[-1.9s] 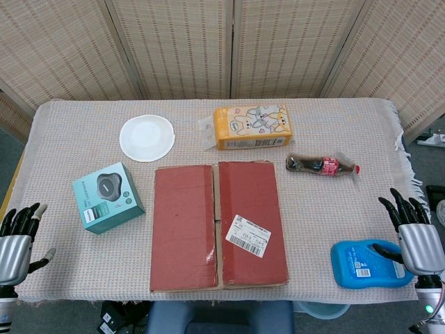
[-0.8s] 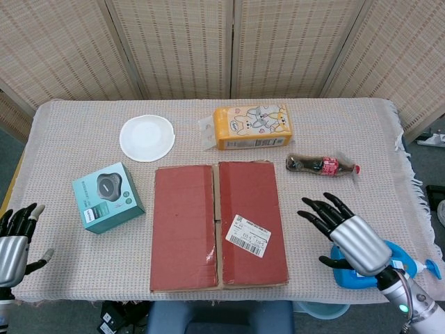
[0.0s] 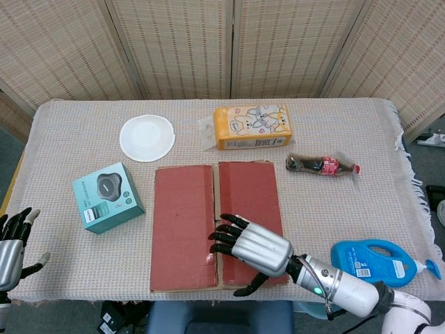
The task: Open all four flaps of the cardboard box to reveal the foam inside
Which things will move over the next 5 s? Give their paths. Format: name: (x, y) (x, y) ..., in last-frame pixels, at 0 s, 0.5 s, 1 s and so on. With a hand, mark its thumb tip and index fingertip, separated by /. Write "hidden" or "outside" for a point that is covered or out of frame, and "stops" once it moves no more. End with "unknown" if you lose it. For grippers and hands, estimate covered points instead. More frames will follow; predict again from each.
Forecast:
red and brown cardboard box: (218, 227) (218, 227) (218, 227) (218, 226) (220, 225) (250, 225) (236, 227) stops
left robot hand: (49, 254)/(39, 210) (47, 256)/(37, 213) (48, 256)/(37, 212) (55, 248)/(47, 204) (81, 229)/(81, 185) (133, 225)/(146, 183) (190, 254)/(209, 216) (210, 269)/(226, 235) (211, 277)/(221, 242) (215, 280)/(226, 245) (215, 282)/(224, 247)
right robot hand: (234, 294)/(210, 250) (223, 301)/(202, 263) (230, 299)/(213, 263) (244, 297)/(231, 260) (280, 291)/(273, 249) (332, 278)/(332, 239) (347, 273)/(348, 236) (349, 267)/(350, 232) (349, 264)/(350, 231) (353, 264)/(353, 231) (358, 265)/(358, 231)

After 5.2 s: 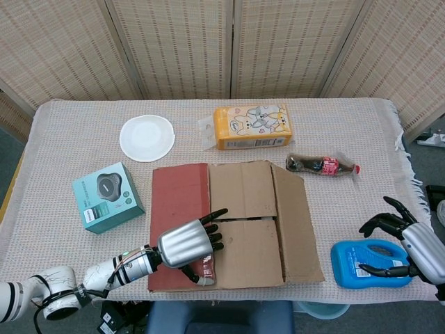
red and brown cardboard box: (233, 227) (228, 226) (226, 226) (209, 223) (204, 225) (207, 227) (207, 227) (207, 227) (207, 225) (207, 215) (207, 213)
left robot hand: (214, 282)/(222, 248) (202, 265)/(204, 228) (174, 241)/(170, 208) (142, 220)/(133, 190) (132, 213)/(123, 187) (130, 217)/(123, 190) (130, 221)/(124, 194) (129, 222)/(123, 195) (128, 222)/(121, 195) (125, 223)/(118, 196) (123, 221)/(116, 195)
right robot hand: (360, 265)/(360, 232) (364, 266)/(364, 231) (362, 265)/(362, 230) (358, 263)/(358, 227) (333, 253)/(324, 209) (293, 238)/(274, 190) (257, 225)/(233, 180) (244, 213)/(223, 170) (242, 176)/(230, 125) (260, 136)/(258, 83) (279, 146)/(277, 93)

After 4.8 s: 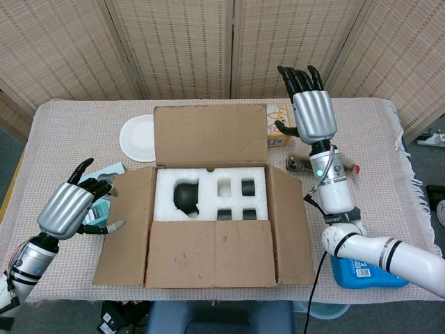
red and brown cardboard box: (207, 208) (207, 221) (207, 222) (207, 222) (207, 222) (207, 223) (206, 225) (206, 226) (205, 235) (204, 243) (204, 243)
left robot hand: (124, 222)/(117, 196) (122, 220)/(115, 195) (123, 222)/(115, 197) (124, 224)/(116, 199) (124, 224)/(115, 200) (121, 223)/(114, 200) (124, 223)/(116, 199) (125, 222)/(116, 197) (117, 217)/(110, 193) (111, 214)/(106, 191) (106, 212)/(96, 186)
right robot hand: (276, 122)/(279, 67) (282, 182)/(274, 133) (276, 225)/(265, 183) (268, 249)/(255, 213) (258, 247)/(245, 213) (255, 253)/(244, 220) (251, 260)/(241, 226) (255, 269)/(240, 235) (305, 313)/(261, 300) (328, 333)/(273, 330) (302, 310)/(277, 278)

